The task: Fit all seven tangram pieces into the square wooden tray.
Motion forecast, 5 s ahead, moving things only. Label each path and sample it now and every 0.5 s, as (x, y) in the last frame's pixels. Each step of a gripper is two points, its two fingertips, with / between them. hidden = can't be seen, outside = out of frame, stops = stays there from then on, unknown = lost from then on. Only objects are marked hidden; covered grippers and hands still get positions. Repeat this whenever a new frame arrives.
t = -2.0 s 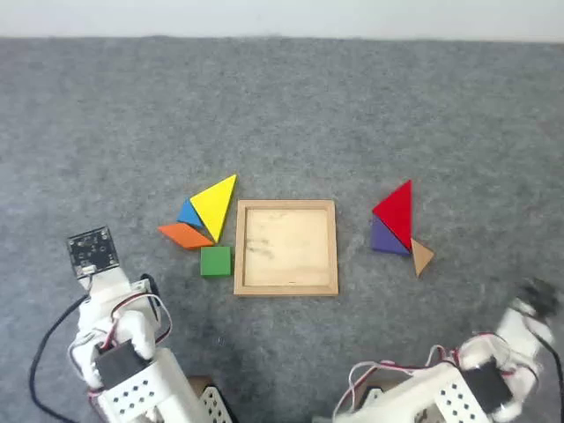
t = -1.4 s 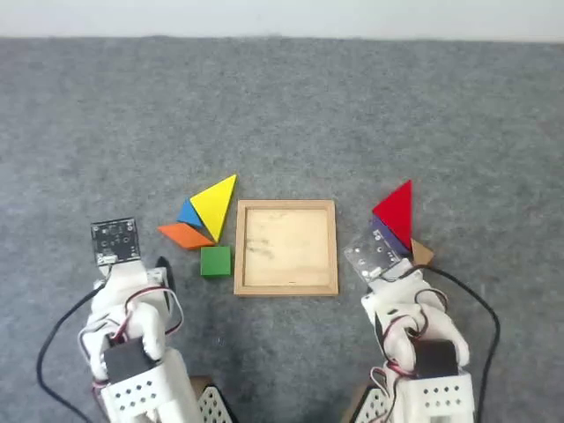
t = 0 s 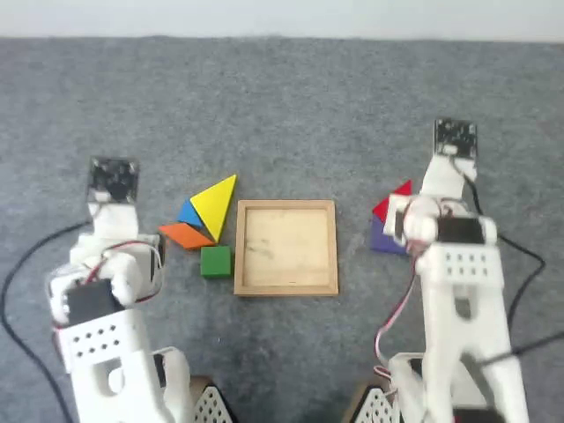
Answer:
left gripper: (155, 242)/(144, 242) (166, 257)/(156, 256) stops
right gripper: (405, 216)/(416, 217) (382, 199)/(400, 197) (378, 200)/(406, 197) (372, 203)/(409, 197) (371, 202)/(410, 195) (371, 203)/(410, 193) (374, 205)/(410, 191) (376, 205)/(410, 190) (378, 204)/(410, 190) (378, 202)/(408, 189) (375, 200)/(405, 186)

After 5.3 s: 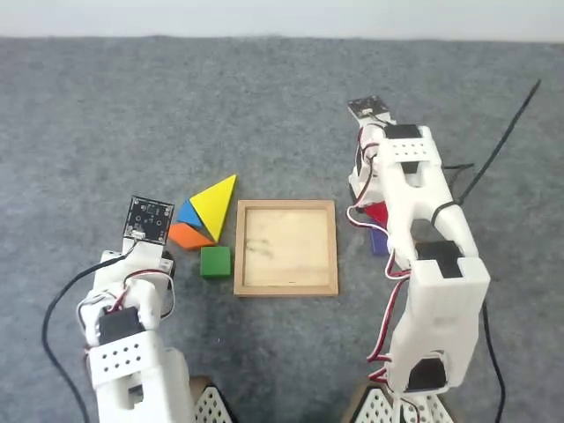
large red triangle: (389, 206) (384, 194) (377, 185) (384, 192) (388, 200) (388, 203) (388, 203) (386, 204) (385, 207) (386, 207) (393, 208)
right gripper: (374, 198)/(404, 184) (367, 196)/(388, 175) (347, 194)/(359, 167) (381, 189)/(400, 167) (369, 195)/(394, 178) (362, 198)/(391, 179) (360, 197)/(395, 181) (355, 201)/(397, 182) (356, 203)/(397, 187) (360, 203)/(398, 187) (369, 209)/(402, 188)

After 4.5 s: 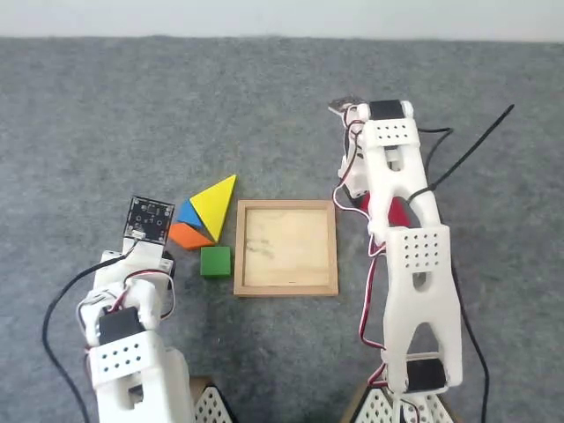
large red triangle: (386, 207) (393, 208) (398, 209) (400, 210) (401, 209) (397, 209) (393, 210) (389, 211) (385, 212) (382, 211) (380, 210)
right gripper: (360, 203)/(398, 187) (369, 209)/(402, 188) (379, 216)/(408, 193) (388, 223)/(414, 198) (384, 218)/(411, 192) (379, 218)/(407, 194) (374, 218)/(404, 195) (365, 218)/(399, 197) (359, 217)/(395, 199) (354, 216)/(394, 199) (350, 213)/(394, 200)

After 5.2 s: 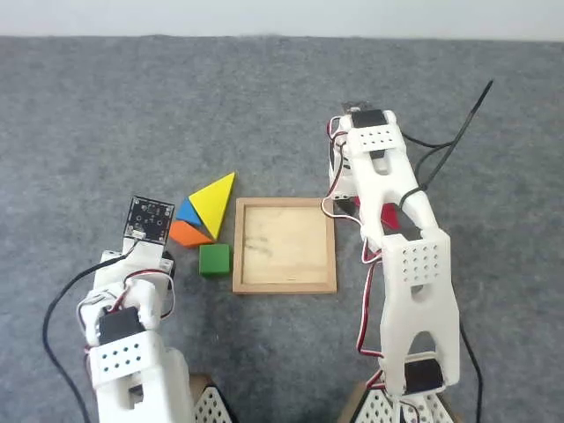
right gripper: (349, 211)/(394, 200) (345, 203)/(392, 194) (341, 194)/(390, 187) (339, 187)/(389, 183) (344, 188)/(392, 185) (348, 189)/(395, 187) (348, 196)/(394, 190) (346, 206)/(391, 193) (347, 213)/(390, 195) stops

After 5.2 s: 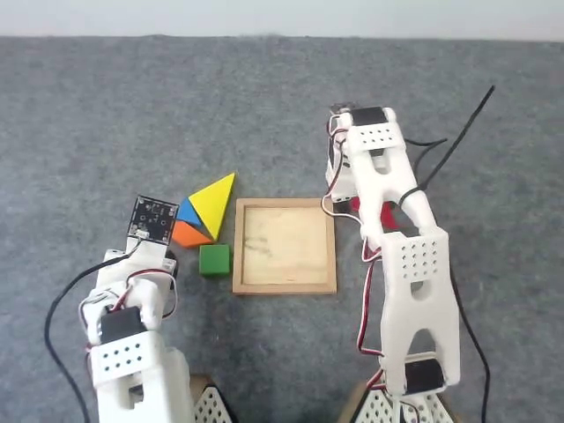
large red triangle: (377, 207) (376, 205) (375, 203) (374, 200) stops
right gripper: (345, 212)/(390, 198) (345, 208)/(390, 196) (345, 204)/(390, 194) (344, 197)/(389, 190) (344, 188)/(388, 186) (344, 187)/(387, 185) (344, 189)/(386, 183) (343, 193)/(385, 182) stops

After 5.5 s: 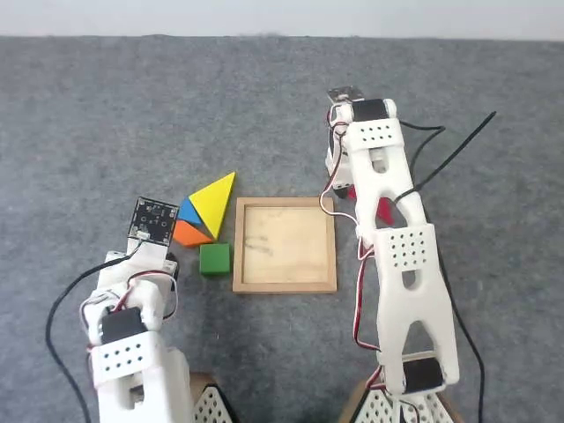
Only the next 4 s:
large red triangle: (374, 198) (359, 175) (345, 152) (348, 152) (351, 151) (353, 148) (354, 149) stops
right gripper: (346, 197)/(384, 181) (335, 177)/(369, 159) (324, 157)/(354, 137) (327, 157)/(358, 138) (329, 152)/(361, 137) (332, 145)/(363, 135) (332, 146)/(364, 135) (333, 147)/(365, 137) (333, 142)/(368, 137)

